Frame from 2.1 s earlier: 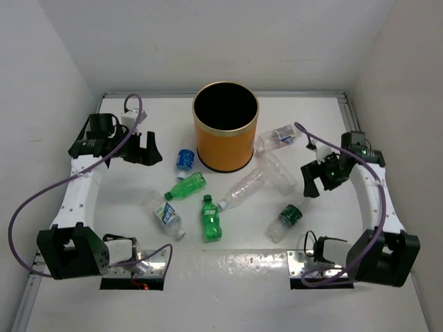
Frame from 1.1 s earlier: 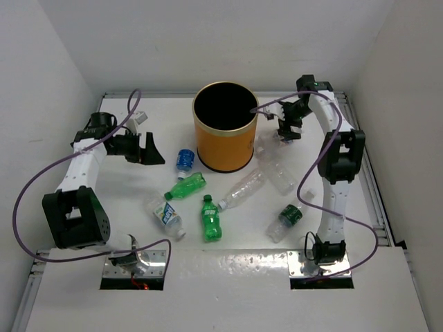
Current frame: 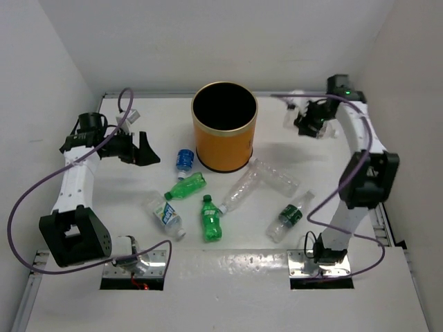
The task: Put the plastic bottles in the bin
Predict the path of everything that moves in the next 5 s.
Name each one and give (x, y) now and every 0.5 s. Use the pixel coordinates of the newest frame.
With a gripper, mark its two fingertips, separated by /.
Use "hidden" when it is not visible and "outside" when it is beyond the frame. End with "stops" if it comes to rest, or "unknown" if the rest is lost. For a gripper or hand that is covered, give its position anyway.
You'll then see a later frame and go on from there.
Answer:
clear bottle with blue and white label: (311, 124) (258, 58) hidden hidden hidden hidden hidden hidden hidden hidden hidden
clear bottle with dark blue label: (186, 158) (186, 158) (186, 158) (176, 148) (164, 113) (201, 64) (222, 93) hidden hidden hidden hidden
wide clear unlabelled bottle: (276, 177) (276, 177) (276, 177) (276, 177) (276, 177) (276, 177) (276, 177) (290, 149) (289, 98) (241, 64) (218, 110)
robot's left gripper: (144, 154)/(159, 159) (140, 154)/(157, 159) (161, 147)/(181, 151) (175, 149)/(191, 150) (152, 116)/(167, 115) (189, 36)/(208, 51) (219, 76)/(238, 90) (169, 53)/(195, 64) (151, 100)/(176, 109) (161, 154)/(178, 167) (174, 174)/(186, 193)
robot's right gripper: (299, 132)/(302, 119) (239, 43)/(252, 35) (213, 89)/(231, 82) (252, 86)/(272, 79) (285, 152)/(307, 146) (284, 172)/(302, 164) (272, 180)/(288, 169) (280, 173)/(284, 168) (294, 91)/(304, 87) (232, 65)/(241, 61) (223, 84)/(244, 76)

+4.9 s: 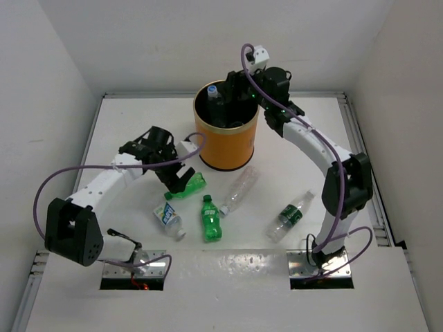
wide clear unlabelled bottle: (217, 108) (223, 117) (224, 119) (224, 119) (224, 120) (224, 120) (224, 120) (224, 120) (224, 120) hidden hidden
green unlabelled bottle: (187, 186) (187, 186) (192, 143) (204, 87) (225, 106) (221, 111) (211, 116) stops
clear bottle with dark green label: (289, 217) (289, 217) (289, 217) (289, 217) (290, 217) (289, 213) (265, 186) (240, 59) (237, 81) (235, 111) (239, 105)
robot's left gripper: (171, 172)/(184, 189) (183, 179)/(191, 194) (200, 124)/(207, 140) (223, 70)/(234, 83) (201, 60)/(219, 70) (155, 87)/(176, 103) (132, 115)/(154, 131) (136, 127)/(157, 139) (135, 134)/(155, 149) (152, 175)/(155, 200) (170, 204)/(159, 226)
robot's right gripper: (220, 84)/(241, 75) (265, 93)/(289, 82) (304, 192)/(311, 167) (308, 217)/(301, 192) (295, 216)/(283, 193) (291, 227)/(274, 210) (259, 198)/(255, 191) (230, 40)/(239, 32) (234, 70)/(242, 67) (236, 77)/(256, 65) (267, 111)/(288, 100)

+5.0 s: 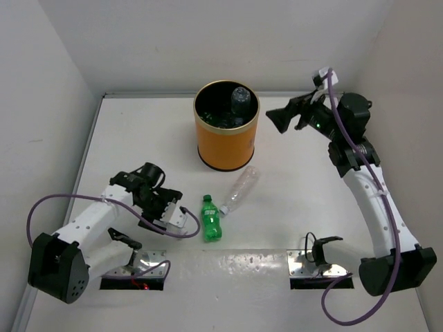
clear bottle with white, green and blue label: (165, 214) (172, 213) (195, 125) (219, 73) (221, 103) (222, 105) (222, 105) (222, 105) (222, 106) (223, 107) (226, 107)
slim clear unlabelled bottle: (239, 190) (239, 190) (239, 190) (239, 190) (239, 190) (239, 190) (241, 189) (239, 172) (217, 107) (203, 72) (207, 79)
robot's left gripper: (170, 203)/(159, 226) (180, 205)/(169, 221) (198, 90)/(204, 106) (219, 66)/(226, 74) (206, 71)/(221, 81) (153, 74)/(174, 89) (149, 93)/(168, 104) (150, 96)/(168, 107) (151, 99)/(169, 110) (148, 104)/(167, 114) (147, 105)/(166, 114)
robot's right gripper: (267, 111)/(288, 100) (270, 129)/(288, 121) (271, 144)/(288, 137) (270, 151)/(286, 144) (254, 173)/(264, 153) (247, 200)/(239, 177) (243, 204)/(231, 191) (229, 171)/(227, 165) (204, 49)/(211, 43) (198, 56)/(204, 56) (204, 66)/(210, 65)

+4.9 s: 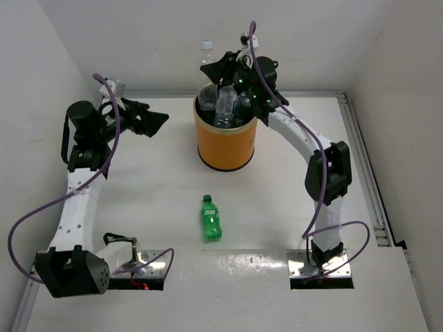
clear bottle with white, green and blue label: (226, 107) (226, 111) (226, 109) (224, 112) (224, 113) (224, 113) (224, 113) (224, 113) (224, 114) stops
slim clear unlabelled bottle: (207, 77) (204, 87) (205, 89) (222, 96) stops
green Sprite bottle with label: (211, 219) (211, 219) (211, 219) (211, 219) (211, 219) (211, 219) (213, 204) (219, 164) (237, 100) (244, 95) (242, 105)
robot's left gripper: (148, 105)/(166, 114) (145, 109)/(163, 119) (142, 119)/(162, 131) (183, 136)/(195, 156) (197, 184)/(208, 202) (197, 200)/(215, 209) (202, 210)/(217, 214) (215, 169)/(224, 181) (228, 71)/(243, 88) (240, 77)/(253, 90) (236, 92)/(248, 104)
robot's right gripper: (204, 66)/(210, 65) (201, 80)/(207, 78) (198, 81)/(216, 72) (239, 68)/(252, 58) (275, 130)/(289, 123) (281, 138)/(295, 133) (284, 140)/(298, 134) (283, 142)/(297, 136) (280, 140)/(293, 135) (279, 141)/(292, 136) (278, 144)/(291, 138)

